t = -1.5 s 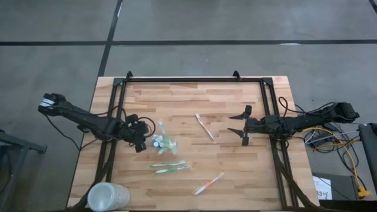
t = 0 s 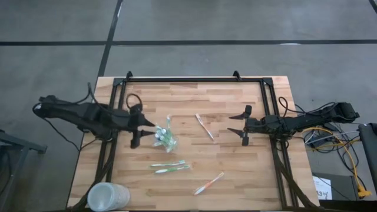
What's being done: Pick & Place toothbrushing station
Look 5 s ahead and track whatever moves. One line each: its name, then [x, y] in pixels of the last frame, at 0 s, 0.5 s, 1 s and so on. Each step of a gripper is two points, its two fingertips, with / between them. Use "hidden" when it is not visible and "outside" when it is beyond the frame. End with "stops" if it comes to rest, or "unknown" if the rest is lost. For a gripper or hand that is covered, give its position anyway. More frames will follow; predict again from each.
clear cup of toothbrushes: [167, 140] [167, 140] [167, 140] [167, 140] [167, 140] [167, 140] [167, 139] [170, 136] [177, 131] stops
robot's left gripper: [153, 124]/[153, 131] [176, 135]/[176, 143] [187, 136]/[188, 143] [184, 140]/[185, 147] [171, 138]/[173, 145] [152, 142]/[156, 147] [150, 140]/[154, 144] [156, 134]/[161, 137] [166, 126]/[170, 130] [165, 126]/[169, 130] [161, 133]/[164, 138]

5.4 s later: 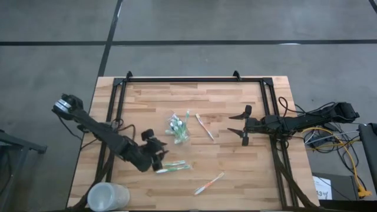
green toothbrush: [168, 164] [168, 164] hidden hidden hidden hidden hidden hidden hidden [177, 136] [178, 131]
robot's left gripper: [167, 145]/[169, 151] [178, 158]/[180, 164] [179, 159]/[181, 166] [181, 160]/[182, 166] [180, 161]/[181, 167] [181, 163]/[181, 166] [182, 163]/[182, 163] [186, 161]/[186, 161] [185, 140]/[185, 140] [187, 129]/[187, 129] [188, 123]/[188, 123]

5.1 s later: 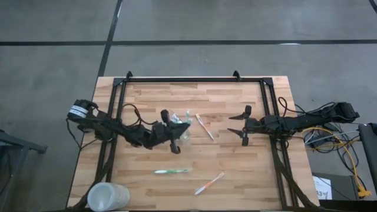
green toothbrush: [178, 130] [182, 130] [183, 131] [181, 129] [184, 129] [190, 128] [193, 130] [192, 132] [189, 134] [185, 134] [182, 133]
robot's left gripper: [189, 122]/[189, 122] [193, 124]/[193, 124] [194, 125]/[194, 125] [193, 121]/[193, 121] [194, 123]/[194, 123] [201, 123]/[201, 123] [205, 126]/[205, 127] [204, 127]/[204, 127] [200, 130]/[200, 130] [195, 128]/[195, 129] [193, 128]/[193, 129]

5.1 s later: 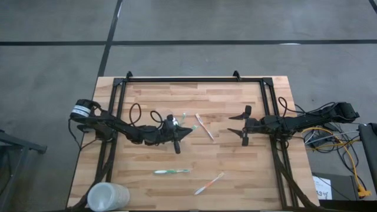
green toothbrush: [182, 133] [181, 132] [182, 132] [185, 131] [184, 136] [181, 151] [179, 159] [177, 163] stops
robot's left gripper: [193, 128]/[193, 129] [192, 126]/[192, 127] [192, 128]/[193, 128] [196, 125]/[196, 126] [196, 128]/[196, 128] [190, 148]/[190, 148] [191, 160]/[191, 160] [189, 160]/[189, 161] [188, 159]/[189, 161] [188, 158]/[190, 162] [185, 148]/[187, 151]

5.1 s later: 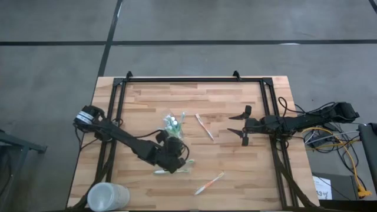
clear cup of toothbrushes: [174, 129] [172, 127] [167, 123] [161, 120] stops
robot's left gripper: [182, 143]/[185, 147] [177, 140]/[181, 144] [170, 136]/[173, 141] [159, 132]/[163, 136] [162, 132]/[165, 137] [181, 139]/[183, 145] [192, 155]/[193, 161] [191, 160]/[192, 166] [191, 157]/[192, 163] [192, 159]/[192, 160] [193, 140]/[193, 140]

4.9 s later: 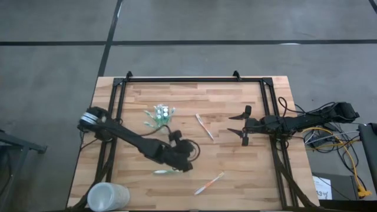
green toothbrush: hidden [173, 132] [165, 125] [161, 117] [163, 117] [164, 122] stops
robot's left gripper: [195, 147]/[195, 147] [183, 121]/[183, 121] [172, 116]/[172, 116] [168, 108]/[168, 108] [172, 108]/[172, 108] [173, 115]/[173, 115] [172, 119]/[172, 119] [171, 120]/[171, 120] [168, 118]/[172, 120] [166, 115]/[170, 118] [164, 117]/[168, 121]

